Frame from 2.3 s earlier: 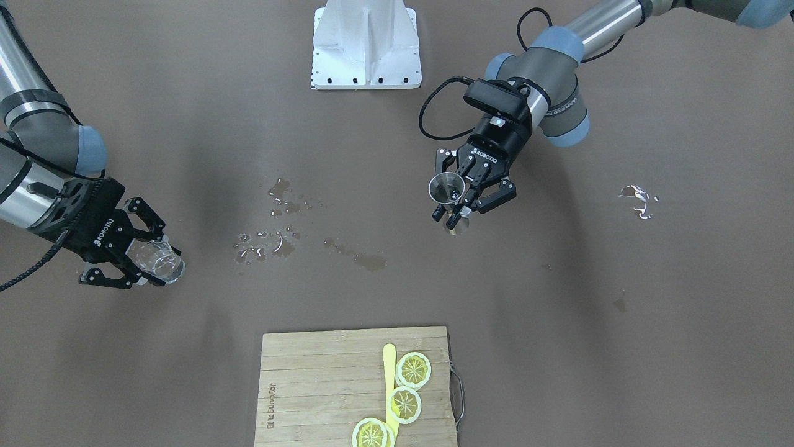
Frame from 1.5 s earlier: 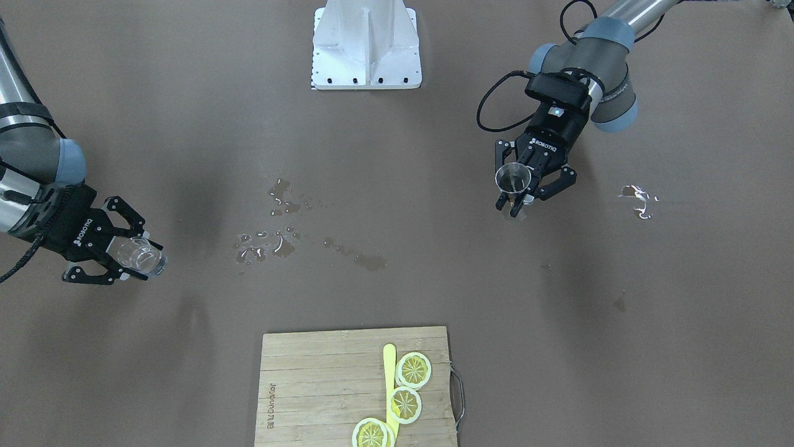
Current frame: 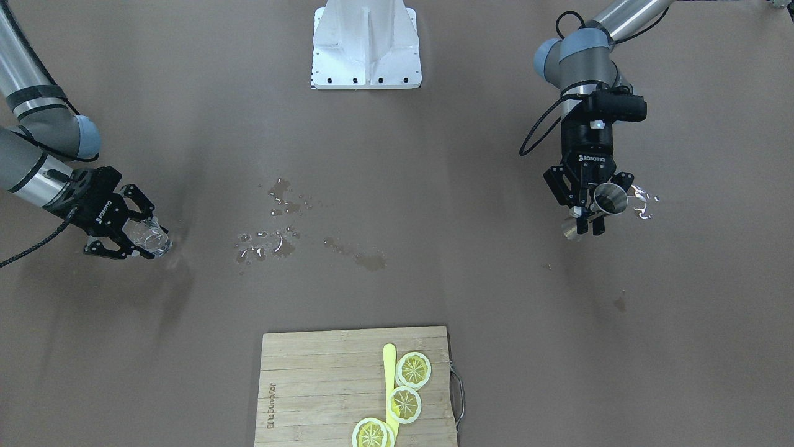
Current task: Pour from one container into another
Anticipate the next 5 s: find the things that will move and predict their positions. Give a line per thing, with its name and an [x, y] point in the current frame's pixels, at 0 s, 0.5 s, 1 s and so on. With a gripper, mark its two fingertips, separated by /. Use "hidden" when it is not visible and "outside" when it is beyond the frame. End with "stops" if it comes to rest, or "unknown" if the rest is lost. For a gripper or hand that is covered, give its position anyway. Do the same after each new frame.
steel jigger: [597, 207] [583, 198] [569, 189] [558, 183] [552, 181] [549, 181] [547, 181] stops
robot's left gripper: [597, 236]/[583, 235] [595, 230]/[583, 231] [579, 212]/[569, 214] [558, 202]/[548, 203] [555, 202]/[545, 203] [549, 199]/[539, 201] [549, 199]/[540, 200] [549, 199]/[540, 200] [549, 199]/[540, 201] [551, 199]/[538, 201] [555, 197]/[532, 200]
robot's right gripper: [165, 235]/[153, 256] [164, 229]/[154, 250] [166, 223]/[157, 244] [166, 226]/[157, 247] [167, 228]/[158, 249] [167, 220]/[152, 254] [168, 216]/[150, 255] [174, 209]/[156, 250] [161, 206]/[141, 249] [122, 221]/[96, 268] [109, 245]/[75, 293]

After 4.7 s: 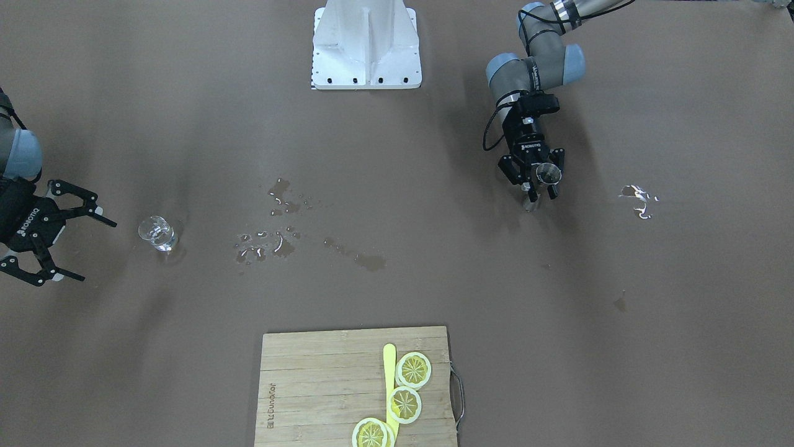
robot's left gripper: [553, 198]/[535, 201] [556, 193]/[526, 197] [552, 178]/[511, 182] [553, 167]/[511, 169] [556, 162]/[514, 165] [574, 150]/[531, 152] [582, 124]/[535, 124] [589, 134]/[537, 139] [624, 200]/[561, 209] [667, 273]/[606, 271] [678, 249]/[627, 246]
robot's right gripper: [114, 229]/[85, 277] [106, 255]/[69, 300] [63, 276]/[14, 310] outside outside outside outside outside outside stops

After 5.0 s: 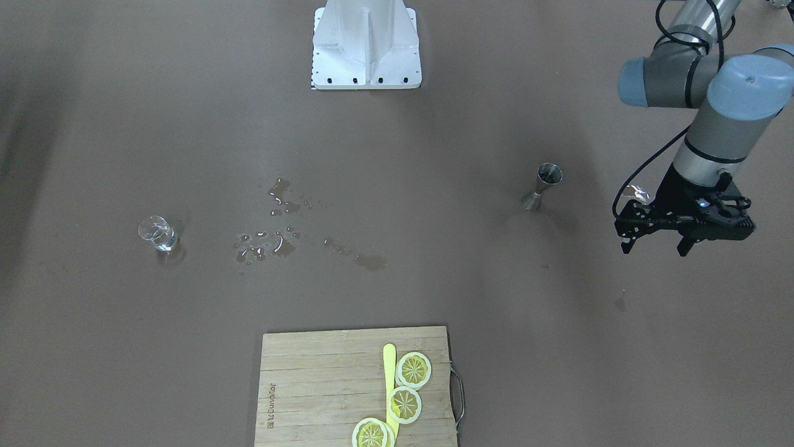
robot's left gripper: [677, 252]/[626, 250] [720, 218]/[674, 215] [769, 188]/[728, 186] outside/[774, 161] outside/[784, 155] outside/[784, 152] outside/[781, 147] stops

